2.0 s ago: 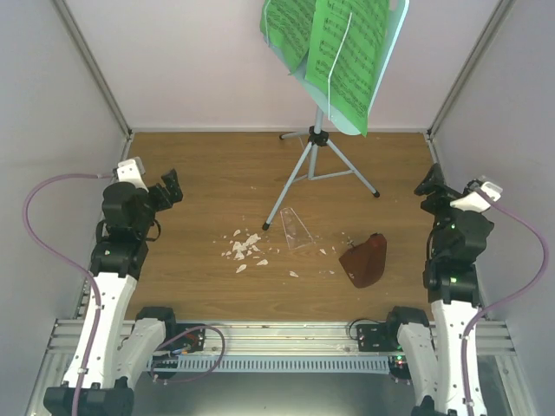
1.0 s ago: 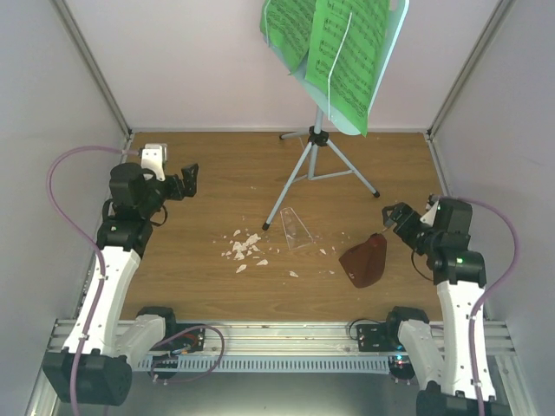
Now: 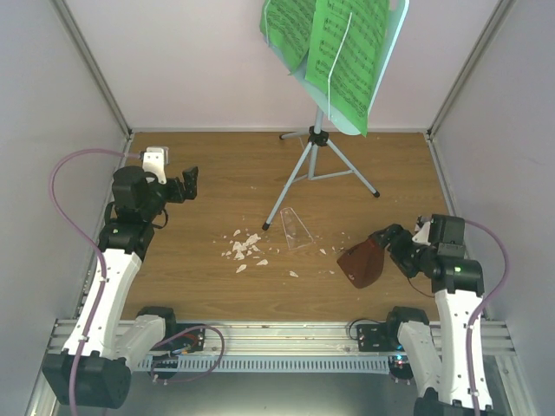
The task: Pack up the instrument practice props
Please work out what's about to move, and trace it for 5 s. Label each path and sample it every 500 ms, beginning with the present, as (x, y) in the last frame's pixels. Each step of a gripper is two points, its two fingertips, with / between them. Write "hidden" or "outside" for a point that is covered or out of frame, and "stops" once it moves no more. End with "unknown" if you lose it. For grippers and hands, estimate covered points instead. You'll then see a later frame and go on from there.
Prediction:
brown metronome: (362, 262) (356, 261) (346, 260) (343, 259) (341, 260) (328, 262) (292, 274) (283, 276) stops
robot's left gripper: (163, 167)/(197, 168) (164, 167)/(198, 169) (165, 167)/(198, 169) (168, 168)/(201, 170) (168, 168)/(202, 170) (170, 169)/(203, 171) (172, 170)/(205, 172) (178, 170)/(211, 174) (202, 177)/(230, 183) (213, 200)/(236, 200) (218, 208)/(239, 211)
robot's right gripper: (373, 235)/(390, 254) (364, 232)/(382, 248) (342, 235)/(366, 246) (342, 234)/(367, 242) (349, 233)/(368, 237) (327, 241)/(343, 237) (291, 254)/(303, 244) (263, 247)/(271, 234) (263, 246)/(284, 225) (269, 268)/(292, 254) (272, 264)/(288, 253)

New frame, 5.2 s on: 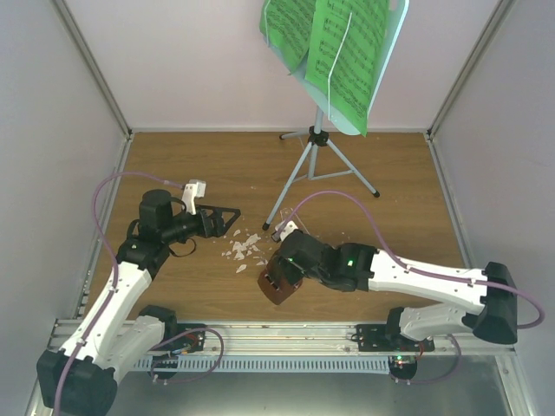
robot's left gripper: (219, 210)/(239, 212) (222, 216)/(241, 219) (220, 214)/(239, 218) (232, 224)/(245, 229) (261, 256)/(267, 264) (265, 261)/(271, 267) (264, 257)/(271, 264) (260, 236)/(276, 248) (262, 234)/(279, 245) stops
robot's right gripper: (274, 260)/(286, 251) (272, 258)/(280, 246) (267, 259)/(282, 237) (282, 262)/(305, 237) (289, 263)/(311, 239) (282, 271)/(301, 242) (274, 273)/(293, 242) (273, 273)/(291, 241) (272, 273)/(290, 242) (270, 274)/(287, 243) (270, 268)/(288, 239)

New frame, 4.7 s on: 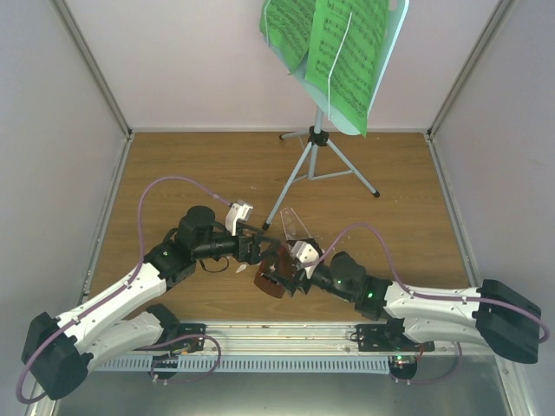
robot's left gripper: (263, 233)/(279, 243) (263, 233)/(279, 243) (265, 235)/(278, 242) (267, 237)/(278, 243) (268, 237)/(278, 242) (257, 232)/(273, 238) (253, 231)/(276, 248) (257, 244)/(278, 266) (261, 251)/(281, 272) (262, 251)/(279, 268) (263, 252)/(277, 266)
robot's right gripper: (269, 272)/(288, 241) (272, 265)/(287, 241) (274, 263)/(288, 241) (274, 261)/(288, 241) (274, 260)/(286, 241) (271, 262)/(291, 234) (296, 232)/(324, 213) (325, 223)/(355, 219) (332, 224)/(362, 225) (334, 225)/(364, 228) (334, 227)/(364, 230)

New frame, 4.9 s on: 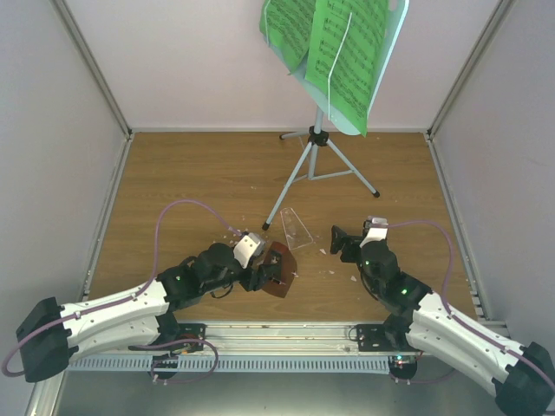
brown metronome: (277, 270) (277, 270) (277, 270) (277, 270) (271, 266) (264, 262) stops
robot's left gripper: (263, 252)/(278, 266) (260, 249)/(279, 268) (243, 249)/(260, 262) (247, 266)/(263, 276) (249, 265)/(264, 277) (243, 259)/(261, 271) (230, 220)/(255, 225) (227, 221)/(252, 225) (233, 225)/(257, 230) (245, 231)/(265, 236) (248, 235)/(265, 239)
robot's right gripper: (334, 227)/(364, 230) (334, 227)/(364, 230) (318, 240)/(339, 239) (302, 259)/(312, 257) (288, 263)/(298, 261) (277, 245)/(288, 241) (305, 233)/(321, 230) (302, 238)/(316, 235) (290, 244)/(307, 231) (280, 260)/(291, 231) (269, 263)/(277, 233)

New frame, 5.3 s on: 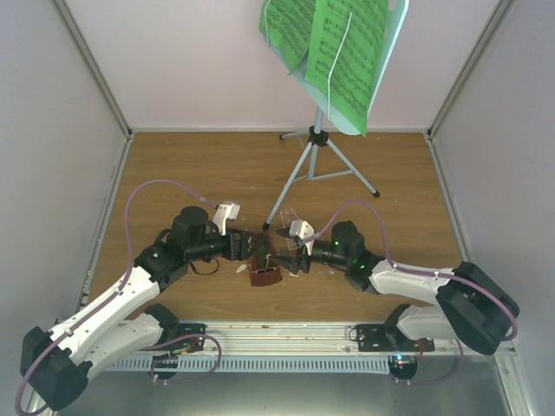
robot's left gripper: (249, 235)/(265, 239) (249, 236)/(264, 240) (250, 237)/(264, 240) (251, 237)/(264, 240) (251, 237)/(264, 240) (249, 235)/(263, 239) (246, 233)/(262, 237) (247, 234)/(263, 239) (247, 235)/(263, 239) (247, 235)/(263, 240) (234, 222)/(258, 229)
robot's right gripper: (270, 257)/(277, 233) (270, 253)/(277, 232) (269, 251)/(277, 231) (268, 248)/(276, 229) (268, 249)/(276, 228) (268, 249)/(281, 219) (274, 251)/(290, 224) (273, 250)/(290, 225) (270, 248)/(288, 224) (269, 249)/(287, 225) (292, 229)/(317, 216)

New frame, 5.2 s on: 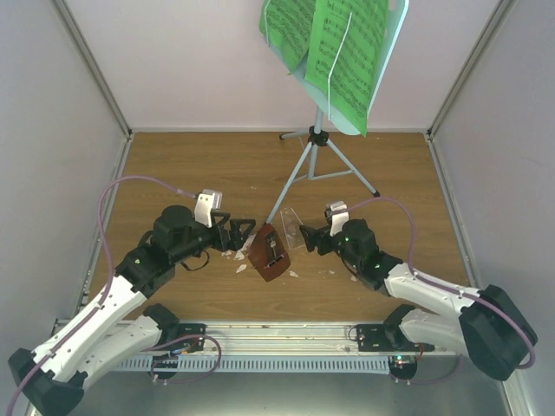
clear plastic metronome cover: (296, 230) (296, 230) (296, 230) (295, 229) (308, 228) (337, 217) (332, 200) (327, 194) stops
robot's left gripper: (229, 215)/(254, 222) (226, 217)/(252, 223) (225, 219)/(251, 224) (225, 219)/(251, 224) (224, 218)/(250, 224) (236, 211)/(259, 216) (293, 200)/(319, 209) (304, 202)/(319, 207) (306, 203)/(317, 207) (307, 203)/(313, 206) (310, 202)/(313, 203)
robot's right gripper: (301, 226)/(326, 217) (304, 231)/(320, 226) (300, 228)/(310, 225) (304, 228)/(307, 227) (317, 229)/(318, 229) (350, 226)/(350, 226) (343, 202)/(344, 202) (337, 203)/(338, 203) (335, 204)/(336, 205) stops

